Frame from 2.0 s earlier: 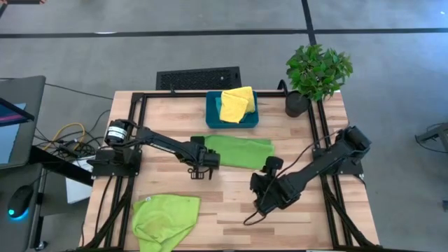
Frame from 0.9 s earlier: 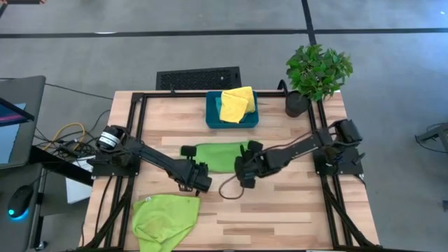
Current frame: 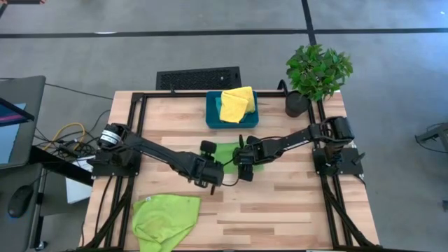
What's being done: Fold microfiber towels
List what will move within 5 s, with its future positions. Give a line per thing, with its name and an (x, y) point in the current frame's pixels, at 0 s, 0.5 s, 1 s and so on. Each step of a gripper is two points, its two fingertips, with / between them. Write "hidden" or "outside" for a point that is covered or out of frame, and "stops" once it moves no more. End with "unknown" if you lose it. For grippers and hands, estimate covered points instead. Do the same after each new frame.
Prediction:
folded green towel: (234, 157) (239, 157) (243, 157) stops
robot's left gripper: (212, 160)/(212, 160) (226, 161)/(226, 161) (237, 160)/(237, 160) (248, 157)/(248, 157) (252, 160)/(251, 161) (253, 154)/(251, 160) (241, 153)/(241, 160) (220, 157)/(220, 164) (215, 159)/(216, 165) stops
robot's right gripper: (241, 165)/(244, 155) (242, 165)/(244, 155) (252, 167)/(255, 156) (258, 180)/(260, 167) (260, 181)/(261, 168) (260, 180)/(262, 168) (258, 175)/(261, 164) (252, 168)/(254, 157) (251, 166)/(253, 158) (253, 163)/(253, 162) (263, 159)/(263, 159)

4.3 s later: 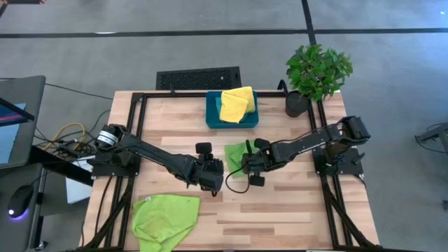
robot's right gripper: (251, 163)/(252, 162) (259, 158)/(259, 158) (263, 161)/(264, 160) (263, 161)/(265, 157) (252, 166)/(255, 158) (250, 169)/(252, 162) (246, 170)/(249, 164) (247, 169)/(249, 163) (247, 166)/(249, 162) (248, 165)/(249, 162) (251, 158)/(251, 157)

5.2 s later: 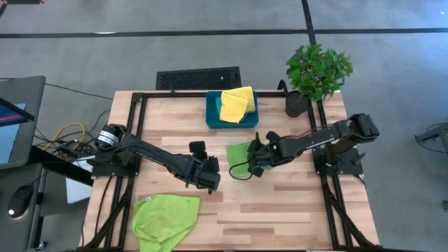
robot's left gripper: (207, 157)/(208, 163) (207, 157)/(208, 163) (207, 157)/(208, 163) (207, 157)/(208, 164) (211, 161)/(212, 167) (232, 171)/(231, 177) (235, 173)/(233, 178) (236, 171)/(234, 176) (237, 170)/(235, 175) (239, 171)/(239, 172) (241, 172)/(241, 172)
robot's right gripper: (256, 152)/(256, 152) (263, 149)/(263, 149) (267, 148)/(268, 147) (267, 149)/(270, 145) (266, 148)/(272, 141) (262, 156)/(266, 149) (261, 169)/(264, 160) (261, 169)/(264, 161) (260, 169)/(264, 161) (262, 176)/(263, 167) (260, 177)/(260, 169)

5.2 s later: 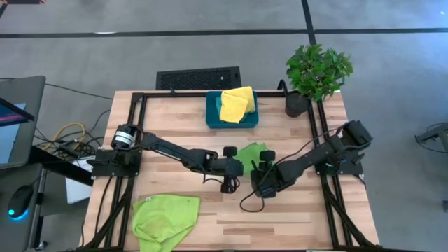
folded green towel: (251, 160) (251, 159) (250, 158) (249, 157) (248, 157) (246, 156) (245, 155) (243, 154) (239, 148) (234, 133) (233, 120)
robot's left gripper: (242, 172)/(242, 172) (240, 171)/(240, 171) (241, 170)/(241, 170) (240, 169)/(240, 169) (238, 169)/(238, 169) (238, 168)/(238, 168) (239, 169)/(239, 169) (236, 166)/(236, 166) (226, 146)/(226, 146) (220, 122)/(220, 122) (216, 107)/(216, 107)
robot's right gripper: (260, 175)/(259, 167) (259, 173)/(259, 165) (260, 172)/(260, 165) (260, 168)/(260, 166) (259, 166)/(259, 165) (259, 169)/(259, 162) (256, 167)/(256, 158) (256, 161)/(256, 161) (252, 148)/(252, 147) (248, 126)/(248, 126) (246, 107)/(246, 106)

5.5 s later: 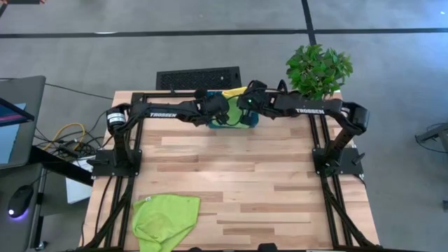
lime green towel: (164, 220) (164, 220) (164, 220) (164, 220) (164, 220) (164, 220) (164, 220) (164, 220) (169, 214) (178, 199) (183, 188)
robot's left gripper: (215, 99)/(215, 99) (213, 96)/(213, 96) (212, 96)/(213, 96) (209, 92)/(214, 97) (201, 103)/(205, 110) (187, 153)/(190, 161) (178, 197)/(178, 206) (176, 203)/(175, 211) (178, 195)/(177, 203) (194, 169)/(193, 176) (191, 158)/(192, 166)
robot's right gripper: (245, 99)/(245, 99) (243, 96)/(243, 95) (244, 96)/(245, 93) (244, 97)/(247, 89) (246, 102)/(251, 92) (244, 140)/(246, 128) (246, 166)/(246, 153) (250, 184)/(247, 171) (249, 183)/(246, 170) (251, 183)/(248, 169) (247, 177)/(246, 163)

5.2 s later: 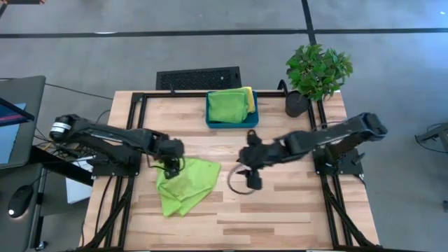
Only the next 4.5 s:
robot's left gripper: (176, 159)/(178, 166) (157, 159)/(161, 165) (158, 160)/(162, 166) (163, 161)/(164, 163) (164, 161)/(164, 161) (166, 161)/(166, 161) (165, 161)/(166, 164) (158, 160)/(160, 165) (159, 160)/(161, 165) (168, 164)/(168, 164)
robot's right gripper: (238, 173)/(238, 161) (222, 170)/(222, 159) (222, 167)/(222, 157) (220, 167)/(220, 156) (220, 166)/(221, 156) stops

